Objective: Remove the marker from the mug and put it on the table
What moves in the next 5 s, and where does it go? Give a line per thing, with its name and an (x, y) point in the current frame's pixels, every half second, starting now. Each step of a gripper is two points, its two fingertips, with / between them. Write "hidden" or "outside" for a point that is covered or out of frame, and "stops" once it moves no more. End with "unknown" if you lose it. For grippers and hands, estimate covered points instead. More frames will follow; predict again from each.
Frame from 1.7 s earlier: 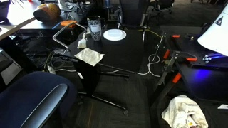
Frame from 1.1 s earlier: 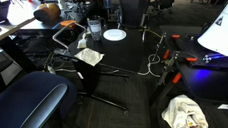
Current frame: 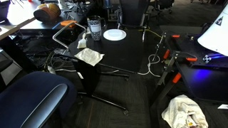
gripper: outside outside outside outside outside outside (98, 0)/(94, 5) (95, 4)/(92, 9) (93, 9)/(90, 13) (93, 13)/(92, 15) (95, 15)/(93, 17)

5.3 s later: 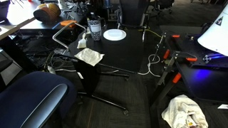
yellow highlighter marker: (93, 28) (93, 28) (93, 28) (93, 28) (93, 28) (93, 28) (93, 28) (93, 27) (93, 25) (94, 16) (95, 3)
gripper: (95, 16)/(93, 18) (95, 18)/(93, 20) (93, 19)/(92, 20) (92, 20)/(91, 22) (92, 21)/(90, 23) (92, 21)/(90, 23) (91, 22)/(90, 23) (90, 22)/(90, 22) (89, 16)/(88, 16) (90, 5)/(89, 5) outside

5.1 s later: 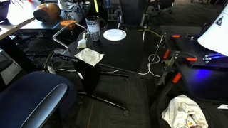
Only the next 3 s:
yellow highlighter marker: (95, 1) (105, 0) (112, 10) (118, 24) (122, 37) (122, 43) (122, 47)
gripper: outside outside outside (115, 15)/(114, 17) (117, 31)/(117, 32) (116, 33)/(115, 37) (111, 22)/(109, 29)

